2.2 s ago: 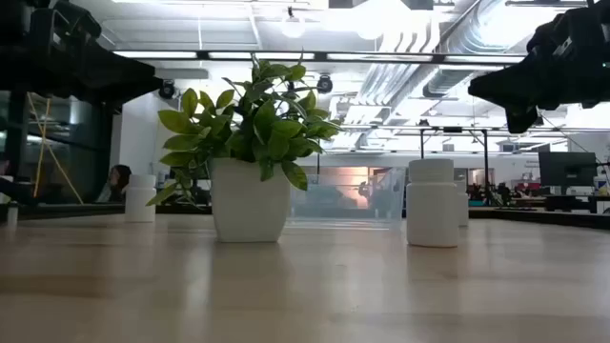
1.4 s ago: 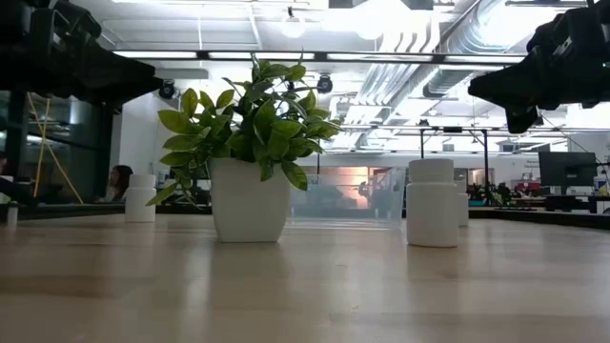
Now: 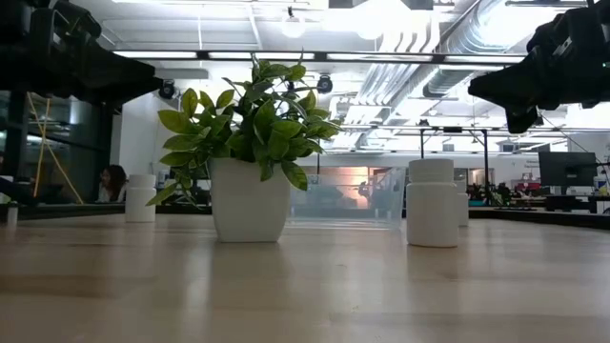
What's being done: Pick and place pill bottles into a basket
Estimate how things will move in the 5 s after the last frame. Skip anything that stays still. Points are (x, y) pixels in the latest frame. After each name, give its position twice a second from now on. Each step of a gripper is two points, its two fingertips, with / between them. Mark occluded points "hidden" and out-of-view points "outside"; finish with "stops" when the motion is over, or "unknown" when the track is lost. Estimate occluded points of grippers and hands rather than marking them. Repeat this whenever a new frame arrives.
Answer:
robot's left gripper: (162, 85)/(153, 72) (162, 85)/(153, 72) (162, 85)/(153, 72) (162, 85)/(153, 72) (163, 83)/(155, 69) (163, 99)/(163, 74) (163, 94)/(160, 72) (162, 86)/(162, 81) (164, 96)/(162, 60) (163, 96)/(163, 66) (163, 95)/(163, 66)
robot's right gripper: (471, 86)/(469, 90) (471, 86)/(469, 90) (471, 86)/(469, 90) (471, 86)/(469, 90) (469, 76)/(468, 81) (469, 74)/(467, 80) (468, 84)/(466, 91) (466, 91)/(465, 97) (470, 51)/(467, 76) (459, 42)/(464, 63) (448, 70)/(454, 83)

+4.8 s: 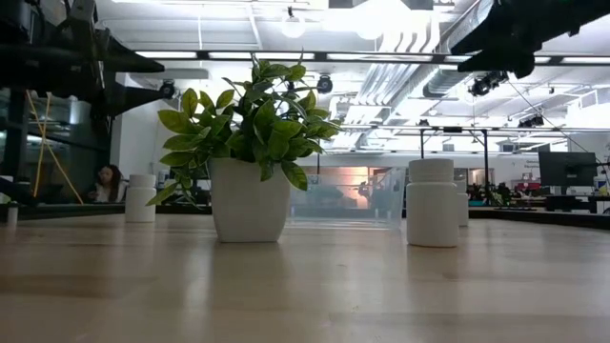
robot's right gripper: (449, 55)/(455, 70) (440, 92)/(454, 102) (424, 116)/(439, 133) (395, 107)/(411, 127) (390, 97)/(408, 118) (405, 123)/(431, 145) (400, 115)/(420, 136) (386, 130)/(410, 143) (390, 140)/(417, 148) (401, 145)/(427, 150) (411, 166)/(440, 170)

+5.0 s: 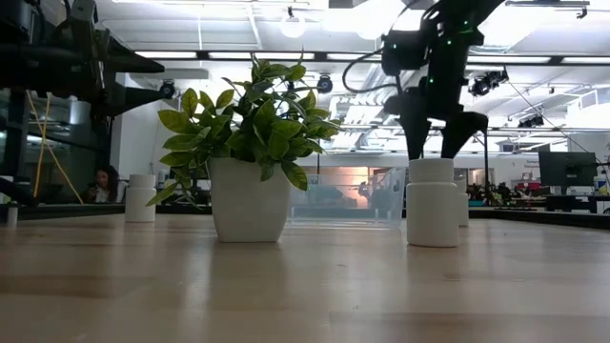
robot's right gripper: (411, 166)/(440, 170) (426, 178)/(454, 178) (427, 178)/(455, 177) (433, 193)/(459, 190) (440, 207)/(464, 201) (441, 208)/(464, 202) (442, 208)/(464, 202) (444, 208)/(463, 202) (446, 207)/(462, 202) (447, 206)/(460, 203) (454, 206)/(466, 202)

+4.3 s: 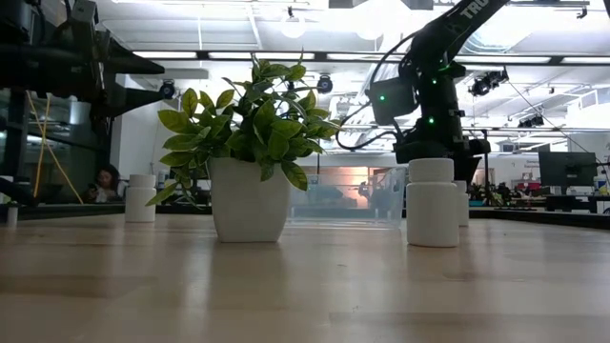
white pill bottle: (454, 203) (457, 203) (460, 203) (463, 203) (464, 200) (457, 186) (453, 167) (467, 146) (500, 153) (490, 156) (463, 137)
robot's right gripper: (447, 207)/(461, 203) (448, 206)/(461, 203) (456, 206)/(467, 202) (459, 205)/(468, 202) (463, 205)/(472, 202) (447, 186)/(456, 185) (449, 167)/(456, 167) (455, 142)/(463, 145) (498, 152)/(507, 156) (484, 156)/(492, 162) (453, 132)/(461, 140)

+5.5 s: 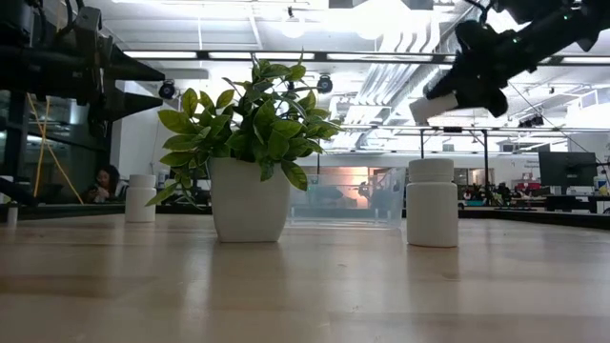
white pill bottle: (434, 105) (418, 65) (414, 23) (414, 14) (413, 13) (412, 11) (413, 12) (392, 10) (362, 3) (350, 0) (345, 17)
robot's right gripper: (426, 96)/(432, 107) (413, 55)/(416, 69) (413, 5)/(411, 23) (413, 3)/(411, 21) (414, 0)/(411, 19) outside/(411, 17) (412, 1)/(413, 22) (390, 3)/(393, 24) outside/(366, 14) outside/(354, 5) (340, 8)/(349, 26)

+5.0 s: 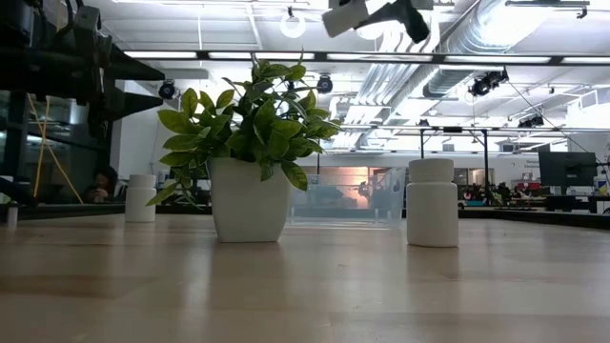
white pill bottle: (345, 17) (335, 52) (344, 64) (351, 75) (349, 83) (353, 95) (356, 110) (361, 121) (365, 130) (367, 135) (367, 139)
robot's right gripper: (340, 8)/(349, 26) (329, 44)/(340, 60) (349, 53)/(362, 67) (342, 73)/(355, 82) (339, 81)/(352, 89) (344, 93)/(357, 100) (350, 104)/(363, 109) (356, 111)/(369, 115) (371, 137)/(382, 139) (370, 138)/(381, 139) (363, 139)/(374, 140)

